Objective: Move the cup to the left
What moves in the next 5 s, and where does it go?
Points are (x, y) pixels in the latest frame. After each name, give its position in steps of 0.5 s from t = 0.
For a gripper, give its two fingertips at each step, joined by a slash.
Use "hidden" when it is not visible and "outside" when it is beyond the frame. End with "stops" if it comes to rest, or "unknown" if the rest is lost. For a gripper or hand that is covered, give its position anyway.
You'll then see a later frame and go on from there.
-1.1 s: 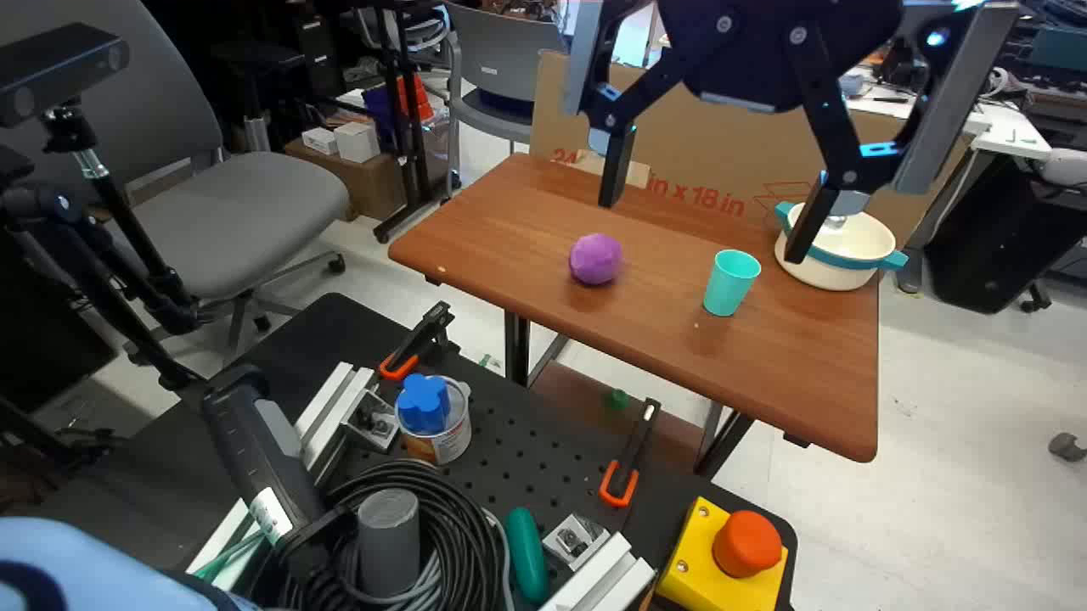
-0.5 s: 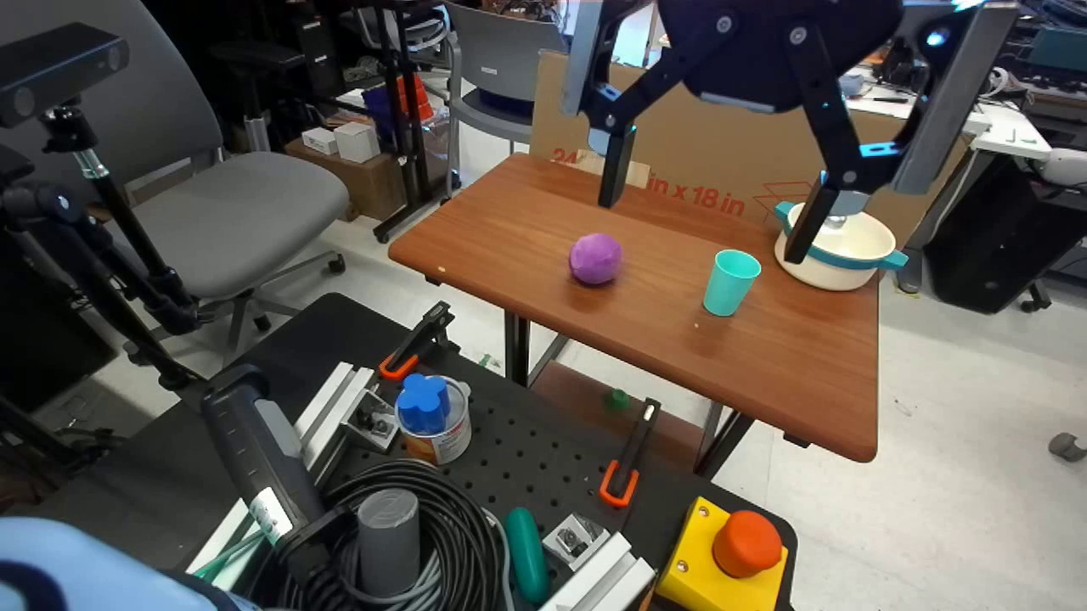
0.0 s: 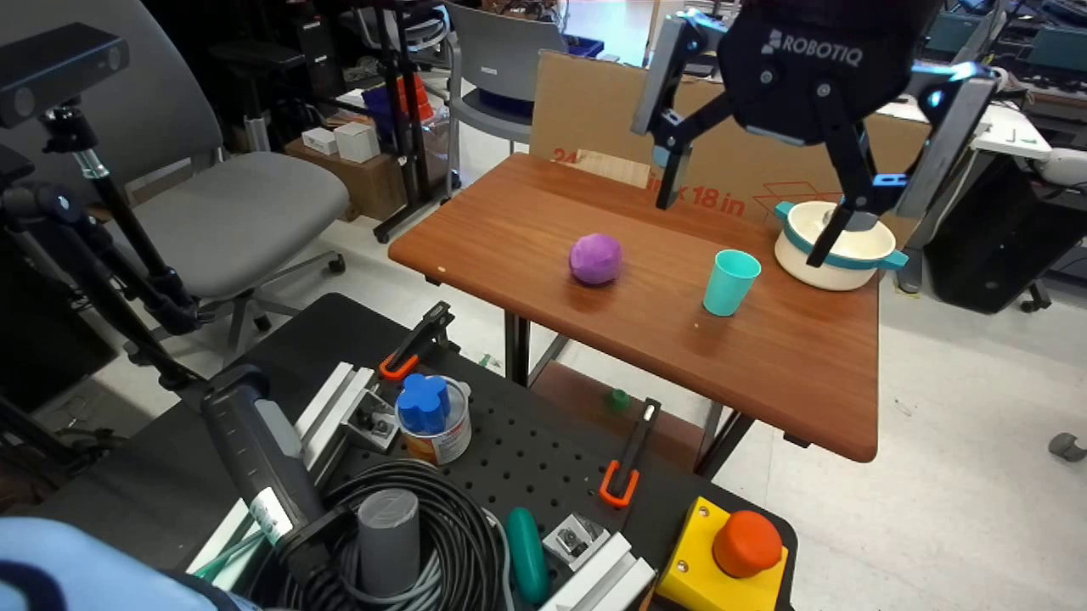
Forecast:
teal plastic cup: (732, 282) (732, 282) (732, 282) (732, 282) (734, 283) (693, 220) (600, 165) (520, 217) (527, 240) (540, 260) (550, 275)
gripper: (810, 257)/(672, 209) (813, 285)/(710, 244) (805, 280)/(720, 246) (783, 277)/(709, 247) (752, 299)/(714, 282) (713, 238)/(680, 225) (618, 176)/(587, 164) (536, 226)/(504, 216) (544, 264)/(509, 256) (564, 274)/(529, 269) (589, 273)/(525, 265)

